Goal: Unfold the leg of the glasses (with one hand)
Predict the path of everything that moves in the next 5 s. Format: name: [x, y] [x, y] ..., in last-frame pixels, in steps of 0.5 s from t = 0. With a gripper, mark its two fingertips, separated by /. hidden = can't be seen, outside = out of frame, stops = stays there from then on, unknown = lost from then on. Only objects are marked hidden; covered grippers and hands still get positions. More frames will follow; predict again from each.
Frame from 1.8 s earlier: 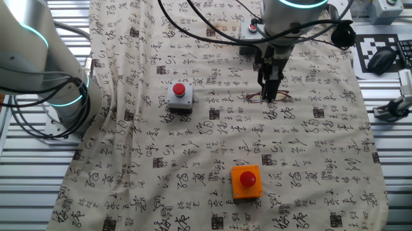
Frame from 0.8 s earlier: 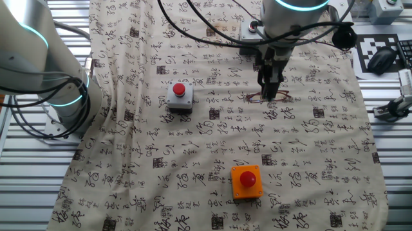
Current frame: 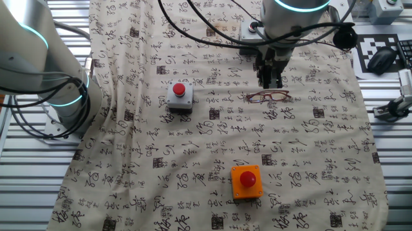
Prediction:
gripper: [261, 82]/[262, 88] [261, 85]/[261, 85] [261, 85]/[261, 85] [260, 85]/[260, 85] [255, 86]/[255, 86] [264, 84]/[264, 84] [272, 86]/[272, 86] [271, 85]/[271, 85] [271, 83]/[271, 83] [266, 82]/[269, 85] [265, 84]/[269, 89]

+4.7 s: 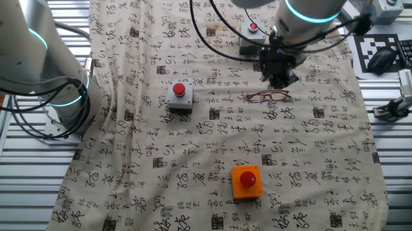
gripper: [265, 83]/[269, 88] [264, 84]/[268, 89] [265, 85]/[268, 91] [263, 88]/[269, 99] [262, 88]/[268, 99] [261, 88]/[267, 99] [260, 85]/[268, 101] [262, 88]/[270, 105] [263, 88]/[269, 101] [265, 93]/[266, 95] [268, 93]/[268, 93]

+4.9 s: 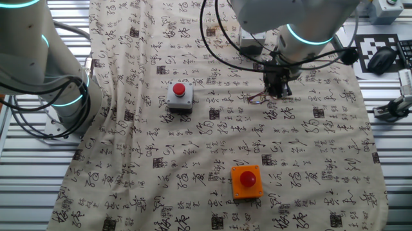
red-framed glasses: [270, 96] [273, 95] [275, 95] stops
gripper: [267, 93]/[268, 93] [271, 92]/[271, 92] [275, 90]/[275, 90] [277, 89]/[277, 89] [278, 89]/[279, 89] [276, 84]/[280, 93] [274, 83]/[279, 92] [270, 83]/[273, 88] [262, 89]/[262, 89] [263, 92]/[263, 92] [265, 97]/[265, 97]

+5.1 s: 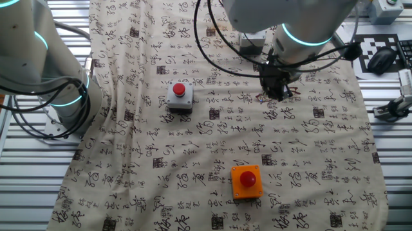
gripper: [265, 96]/[265, 96] [260, 98]/[260, 98] [261, 98]/[261, 98] [259, 99]/[259, 99] [258, 101]/[258, 101] [264, 101]/[264, 101] [269, 98]/[269, 98] [273, 92]/[273, 92] [279, 87]/[279, 87] [283, 83]/[283, 83] [288, 79]/[288, 79]

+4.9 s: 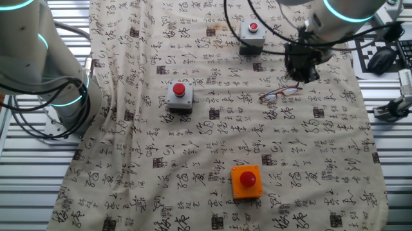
gripper: [288, 79]/[288, 79] [286, 81]/[286, 81] [277, 87]/[277, 87] [281, 90]/[281, 90] [286, 86]/[286, 86] [289, 83]/[289, 83] [291, 82]/[291, 82] [283, 87]/[283, 87] [276, 93]/[276, 93] [283, 92]/[283, 92] [287, 90]/[287, 90]

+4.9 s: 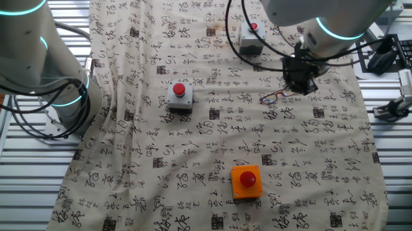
gripper: [287, 90]/[287, 90] [286, 93]/[286, 93] [286, 94]/[286, 94] [289, 93]/[289, 93] [294, 89]/[294, 89] [295, 87]/[295, 87] [294, 87]/[294, 87] [284, 92]/[284, 92] [280, 95]/[280, 95] [278, 90]/[282, 95] [278, 89]/[282, 94]

